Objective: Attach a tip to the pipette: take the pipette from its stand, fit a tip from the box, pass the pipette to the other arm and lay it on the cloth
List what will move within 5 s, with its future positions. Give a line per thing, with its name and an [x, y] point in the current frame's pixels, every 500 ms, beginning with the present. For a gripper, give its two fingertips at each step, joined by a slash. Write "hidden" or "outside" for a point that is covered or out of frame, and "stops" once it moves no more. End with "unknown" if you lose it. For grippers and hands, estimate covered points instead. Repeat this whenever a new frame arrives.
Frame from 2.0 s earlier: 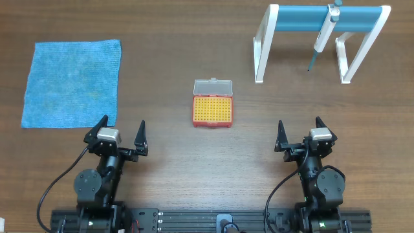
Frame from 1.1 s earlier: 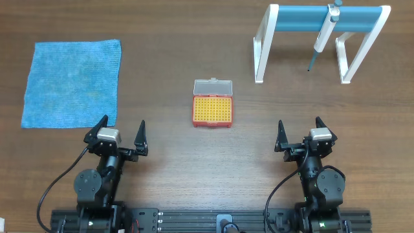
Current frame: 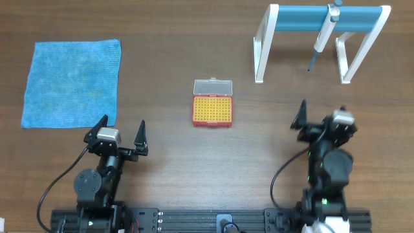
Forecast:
white and blue pipette: [326, 32] [326, 32] [326, 32] [326, 32] [326, 32] [326, 30] [328, 27] [285, 81] [239, 95] [216, 88] [215, 86]
robot's right gripper: [305, 100]/[340, 106] [308, 45]/[344, 45] [304, 39]/[338, 38] [306, 35]/[338, 39] [302, 38]/[334, 39] [316, 38]/[320, 38] [321, 29]/[325, 29] [264, 89]/[268, 87] [222, 95]/[225, 92] [206, 91]/[209, 89] [206, 89]/[208, 87]

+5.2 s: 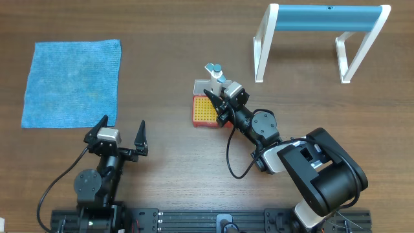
robot's right gripper: [208, 88]/[210, 86] [205, 90]/[208, 87] [204, 91]/[207, 89] [203, 93]/[205, 91] [203, 94]/[205, 91] [202, 93]/[204, 90] [204, 96]/[206, 94] [204, 97]/[206, 94] [204, 96]/[206, 94] [205, 96]/[208, 94] [206, 89]/[208, 86]

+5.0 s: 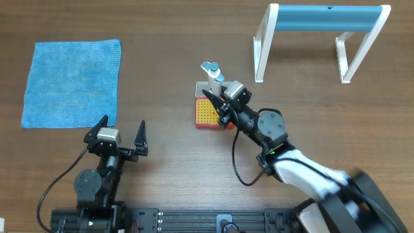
white and blue pipette: [215, 86] [205, 97] [201, 100] [200, 99] [197, 101] [197, 100] [195, 103] [193, 107] [193, 107] [194, 107] [168, 110]
yellow pipette tip: hidden [219, 158] [216, 159] [211, 162] [210, 166] [210, 165] [210, 169] [210, 173] [208, 176] [209, 176] [191, 170]
robot's left gripper: [109, 116]/[143, 121] [109, 116]/[143, 121] [111, 115]/[144, 121] [150, 128]/[146, 121] [162, 110]/[159, 99] [168, 112]/[165, 104] [187, 117]/[184, 114] [186, 93]/[182, 98] [202, 93]/[198, 101] [201, 94]/[200, 95] [193, 89]/[194, 88]
robot's right gripper: [206, 89]/[208, 86] [203, 116]/[205, 114] [192, 116]/[194, 114] [192, 116]/[194, 115] [190, 121]/[192, 119] [189, 121]/[192, 119] [189, 120]/[191, 118] [186, 128]/[187, 127] [185, 129]/[187, 127] [185, 129]/[187, 127] [204, 138]/[227, 134]

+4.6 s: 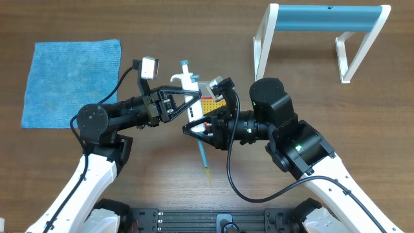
white and blue pipette: [194, 107] [162, 110] [129, 113] [103, 103] [82, 85] [69, 73] [72, 76] [67, 82] stops
yellow pipette tip: [209, 176] [187, 169] [165, 161] hidden hidden hidden hidden hidden [67, 126] hidden hidden
robot's left gripper: [201, 94]/[200, 95] [184, 85]/[185, 84] [146, 102]/[147, 99] [67, 61]/[72, 59] [58, 55]/[63, 55] [70, 68]/[75, 68] [74, 70]/[79, 70] [62, 75]/[87, 76] [30, 51]/[63, 49] [52, 90]/[92, 85] [93, 129]/[121, 117]
robot's right gripper: [184, 130]/[188, 126] [211, 127]/[236, 123] [225, 78]/[250, 77] [227, 86]/[251, 86] [224, 87]/[247, 93] [218, 88]/[241, 95] [217, 88]/[240, 95] [217, 88]/[240, 95] [227, 72]/[252, 77] [285, 80]/[324, 76] [317, 141]/[359, 137]

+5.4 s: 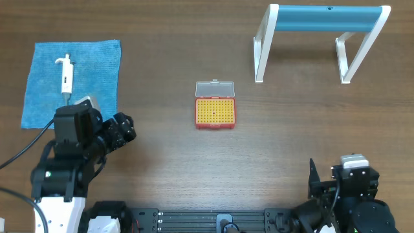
robot's left gripper: [107, 131]/[132, 118] [139, 97]/[163, 100] [98, 112]/[135, 117] [97, 115]/[132, 115] [98, 118]/[131, 117] stops
robot's right gripper: [312, 161]/[349, 156] [312, 164]/[349, 159] [312, 164]/[349, 159] [312, 164]/[349, 159] [312, 164]/[349, 159] [312, 164]/[349, 159] [317, 136]/[358, 135] [296, 114]/[327, 113] [292, 121]/[323, 119] stops

